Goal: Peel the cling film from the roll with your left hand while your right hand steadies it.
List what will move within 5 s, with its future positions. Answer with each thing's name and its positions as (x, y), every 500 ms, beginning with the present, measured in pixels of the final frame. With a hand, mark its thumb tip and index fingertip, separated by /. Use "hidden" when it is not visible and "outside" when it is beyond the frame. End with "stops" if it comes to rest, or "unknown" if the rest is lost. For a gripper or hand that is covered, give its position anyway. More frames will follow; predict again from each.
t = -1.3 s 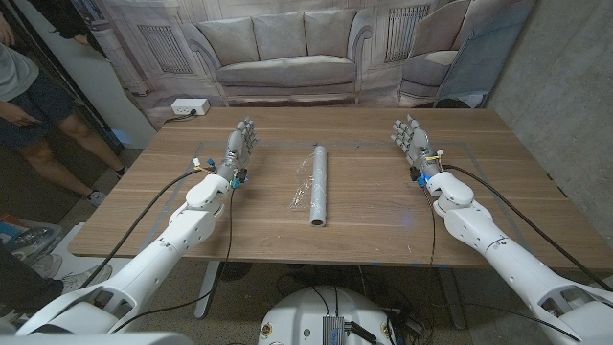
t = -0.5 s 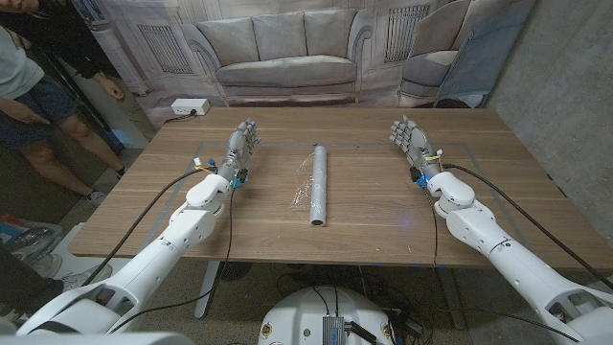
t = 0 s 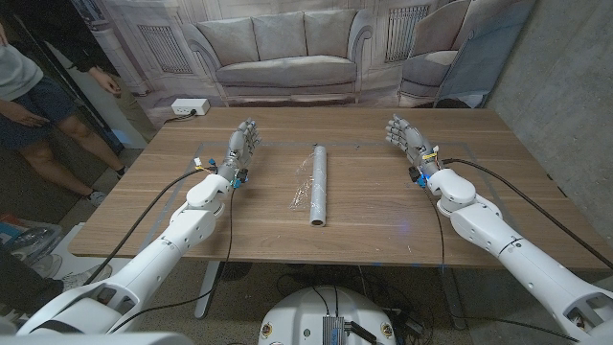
right robot hand: (392, 123)/(394, 115) (384, 124)/(384, 117) (377, 125)/(374, 119) (370, 126)/(364, 122) (362, 130)/(355, 127) (352, 135)/(353, 132) (343, 141)/(350, 137) (334, 145)/(345, 140) (325, 149)/(340, 142) (316, 154)/(338, 146) (312, 161)/(336, 150)

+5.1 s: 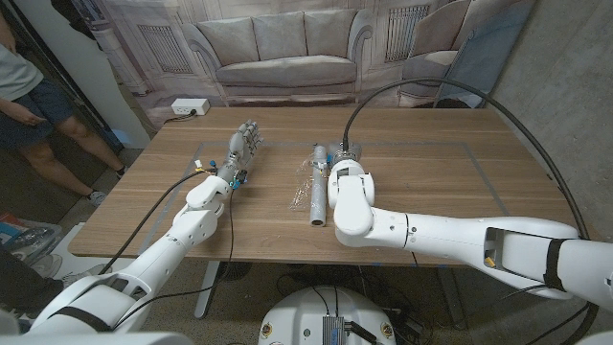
cling film roll: (318, 185) hidden hidden hidden hidden (318, 185) (318, 185) (320, 183) (325, 177) (331, 170) (335, 164)
right robot hand: (311, 162)/(335, 151) (309, 165)/(335, 154) (307, 168)/(334, 157) (306, 171)/(334, 159) (307, 171)/(335, 161) (308, 171)/(334, 164) (310, 170)/(333, 165) (312, 167)/(332, 164) (316, 161)/(333, 159) (321, 155)/(336, 152) (324, 151)/(338, 148)

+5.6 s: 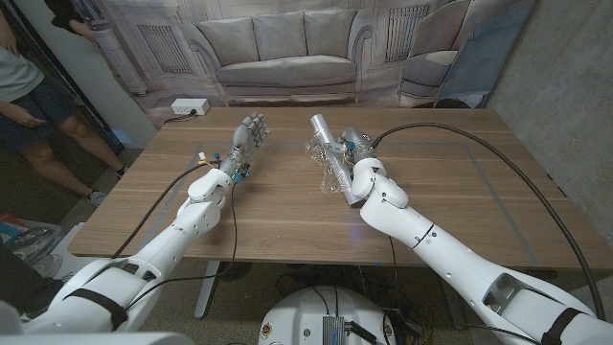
cling film roll: (336, 160) (337, 161) (334, 167) (331, 170) (331, 167) (331, 164) (337, 161) (341, 159) (345, 159) (351, 161) (351, 162)
left robot hand: (262, 119)/(256, 113) (262, 118)/(255, 112) (262, 117)/(258, 109) (264, 116)/(258, 109) (265, 116)/(260, 109) (265, 116)/(261, 109) (266, 115)/(261, 108) (266, 114)/(262, 106) (268, 112)/(262, 105) stops
right robot hand: (324, 146)/(338, 145) (329, 142)/(338, 147) (330, 144)/(334, 154) (328, 148)/(325, 160) (328, 147)/(323, 159) (330, 144)/(322, 157) (333, 142)/(320, 157) (335, 141)/(318, 157) (339, 141)/(322, 157) (345, 139)/(327, 159) (346, 139)/(327, 159)

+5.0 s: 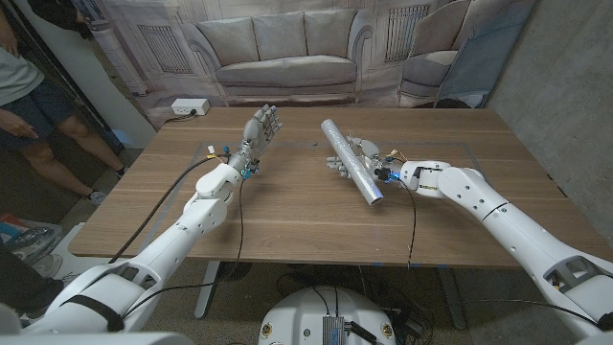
left robot hand: (273, 112)/(267, 104) (278, 111)/(275, 104) (290, 111)/(296, 103) (309, 112)/(310, 99) (319, 122)/(327, 98) (321, 126)/(340, 105) (321, 127)/(339, 116) (321, 127)/(335, 120) (325, 128)/(341, 122) (330, 133)/(348, 128) (337, 137)/(353, 134)

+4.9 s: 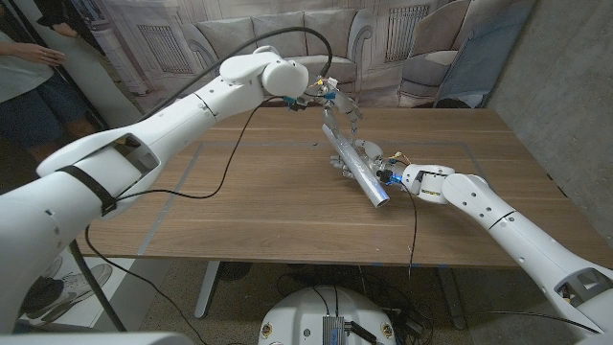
left robot hand: (336, 136)/(353, 133) (342, 139)/(352, 138) (345, 137)/(351, 135) (348, 132)/(353, 130) (351, 128)/(355, 127) (351, 125)/(356, 124) (352, 122)/(356, 120) (352, 117)/(357, 114) (353, 111)/(358, 108) (354, 107)/(360, 104) (356, 104)/(361, 101)

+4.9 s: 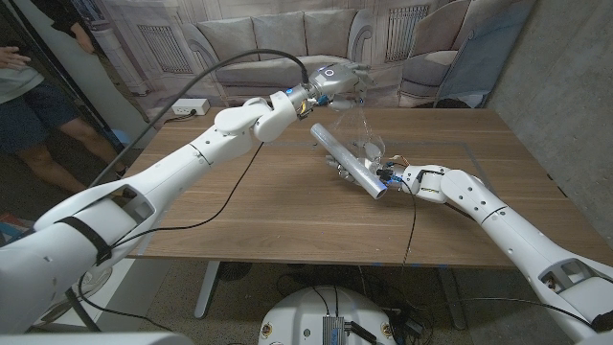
left robot hand: (356, 103)/(362, 101) (354, 104)/(359, 101) (351, 104)/(356, 101) (346, 104)/(351, 102) (341, 103)/(346, 100) (339, 100)/(344, 98) (338, 98)/(343, 94) (337, 95)/(341, 91) (336, 92)/(340, 88) (334, 90)/(339, 86) (331, 89)/(336, 85)

